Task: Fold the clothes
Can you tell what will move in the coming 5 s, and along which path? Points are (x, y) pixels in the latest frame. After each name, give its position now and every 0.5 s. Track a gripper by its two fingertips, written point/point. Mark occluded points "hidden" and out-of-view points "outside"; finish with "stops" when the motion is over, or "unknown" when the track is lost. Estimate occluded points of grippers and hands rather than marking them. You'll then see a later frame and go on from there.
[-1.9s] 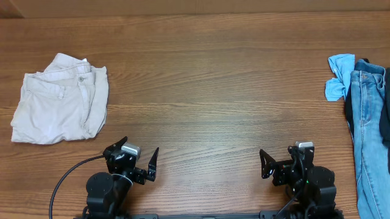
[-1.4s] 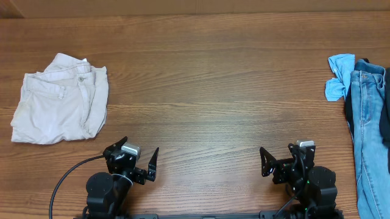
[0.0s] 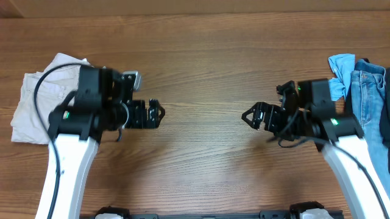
black Nike T-shirt: (386, 119) (386, 119) (386, 119) (386, 119) (343, 119) (281, 123) (263, 127) (256, 129) (250, 128) (245, 127) (225, 124)
robot's left gripper: (134, 112)/(163, 111) (143, 114)/(170, 111) (142, 116)/(169, 113) (142, 116)/(170, 113) (131, 110)/(160, 106) (100, 84)/(135, 84) (101, 80)/(136, 82) (156, 96)/(175, 100) (172, 99)/(177, 100) (139, 106)/(139, 106) (100, 94)/(108, 90)
robot's right gripper: (243, 118)/(266, 126) (372, 86)/(384, 112) (380, 114)/(384, 138) (384, 131)/(385, 131) (306, 70)/(306, 70) (182, 108)/(184, 107) (169, 131)/(184, 122) (255, 85)/(282, 94) (265, 90)/(292, 100) (267, 92)/(296, 103) (249, 92)/(277, 99)

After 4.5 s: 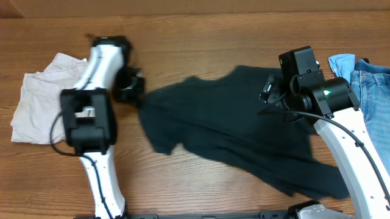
black Nike T-shirt: (245, 127) (225, 124) (204, 122) (200, 118) (188, 108) (172, 97) stops
robot's left gripper: (139, 106)/(139, 106) (100, 94)/(108, 90) (188, 56)/(201, 66) (191, 70)/(191, 70) (113, 59)/(113, 59) (123, 35)/(132, 33) (167, 59)/(179, 62) (154, 70)/(164, 71) (124, 126)/(142, 125) (122, 171)/(146, 160) (139, 147)/(141, 146)
robot's right gripper: (267, 92)/(296, 103) (249, 92)/(277, 99) (253, 100)/(282, 109) (261, 91)/(292, 101) (257, 95)/(287, 104) (240, 100)/(265, 107) (261, 79)/(282, 92) (244, 114)/(266, 124) (247, 104)/(273, 111) (249, 106)/(276, 113) (248, 103)/(275, 110)

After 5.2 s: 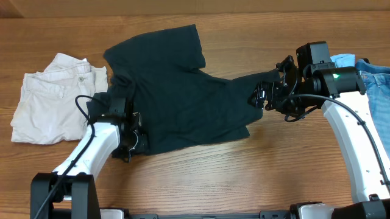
black Nike T-shirt: (172, 99) (175, 91) (177, 86) (177, 86) (183, 94) (186, 99) (186, 99) (186, 99) (186, 99) (186, 99) (183, 93)
robot's left gripper: (142, 150)/(142, 150) (135, 97)/(135, 97) (136, 95)/(137, 95) (137, 95)/(137, 95) (137, 105)/(138, 104) (128, 114)/(140, 114) (138, 146)/(152, 142) (146, 146)/(146, 146) (128, 81)/(134, 79) (141, 131)/(154, 128) (142, 134)/(149, 132)
robot's right gripper: (250, 102)/(277, 109) (243, 117)/(269, 123) (225, 135)/(244, 135) (232, 144)/(232, 144) (299, 130)/(300, 130) (278, 91)/(300, 101) (270, 114)/(292, 125) (269, 123)/(292, 135) (262, 142)/(284, 154) (266, 142)/(269, 145) (286, 126)/(286, 126)

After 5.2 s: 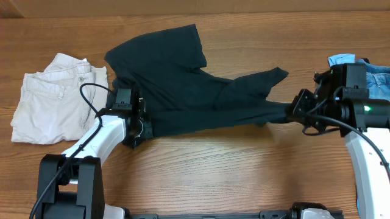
black Nike T-shirt: (182, 90) (180, 89) (181, 90) (185, 89) (198, 83) (195, 82) (171, 75) (161, 94) (166, 92) (177, 94) (192, 97)
robot's left gripper: (145, 134)/(145, 134) (142, 109)/(142, 109) (133, 145)/(154, 138) (141, 140)/(142, 140) (124, 43)/(124, 43) (124, 20)/(124, 20) outside outside outside outside outside
robot's right gripper: (287, 110)/(287, 110) (286, 89)/(286, 89) (281, 87)/(291, 94) (280, 94)/(291, 102) (265, 119)/(277, 125) (228, 141)/(242, 139) (214, 140)/(228, 135) (180, 139)/(190, 131) (162, 131)/(176, 123) (162, 121)/(177, 113) (179, 103)/(190, 100)

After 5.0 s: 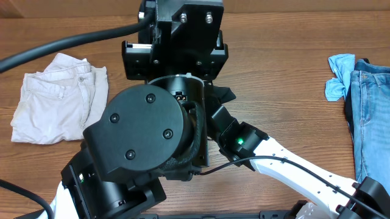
black Nike T-shirt: (192, 97) (186, 91) (253, 106) (344, 149) (326, 135) (326, 134) (326, 134) (326, 133) (265, 101) (222, 101) (219, 108)
robot's left gripper: outside outside outside (104, 22)/(133, 23) (178, 45)/(193, 51) (247, 92)/(262, 103) (270, 126)/(278, 140) (278, 130)/(278, 130) (155, 42)/(155, 42) (111, 57)/(111, 57) (56, 115)/(56, 115)
robot's right gripper: (179, 103)/(190, 100) (242, 107)/(242, 107) (359, 94)/(360, 94) (381, 90)/(381, 90) (389, 66)/(389, 66) outside outside outside outside (354, 82)/(355, 83) (381, 98)/(381, 98)

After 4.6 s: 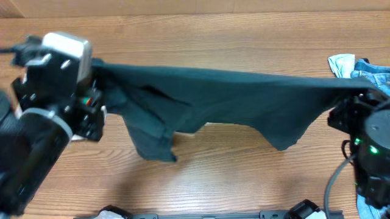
black Nike T-shirt: (216, 104) (220, 109) (224, 115) (226, 116) (227, 116) (229, 116) (221, 116) (211, 117) stops
robot's left gripper: (100, 64)/(100, 64) (50, 122)/(50, 122) (141, 27)/(142, 28) (109, 23)/(143, 34) (137, 60)/(163, 64) (144, 89)/(158, 91) (139, 91)/(139, 91) (77, 66)/(96, 61) (63, 49)/(96, 46) (101, 119)/(124, 114) (116, 111)/(139, 112)
robot's right gripper: (359, 83)/(360, 83) (377, 98)/(377, 98) (319, 54)/(320, 54) (310, 43)/(341, 54) (290, 62)/(320, 74) (289, 62)/(319, 74) (289, 61)/(319, 73) (288, 65)/(319, 77) (277, 105)/(293, 112) (286, 103)/(301, 111) (285, 110)/(294, 114)

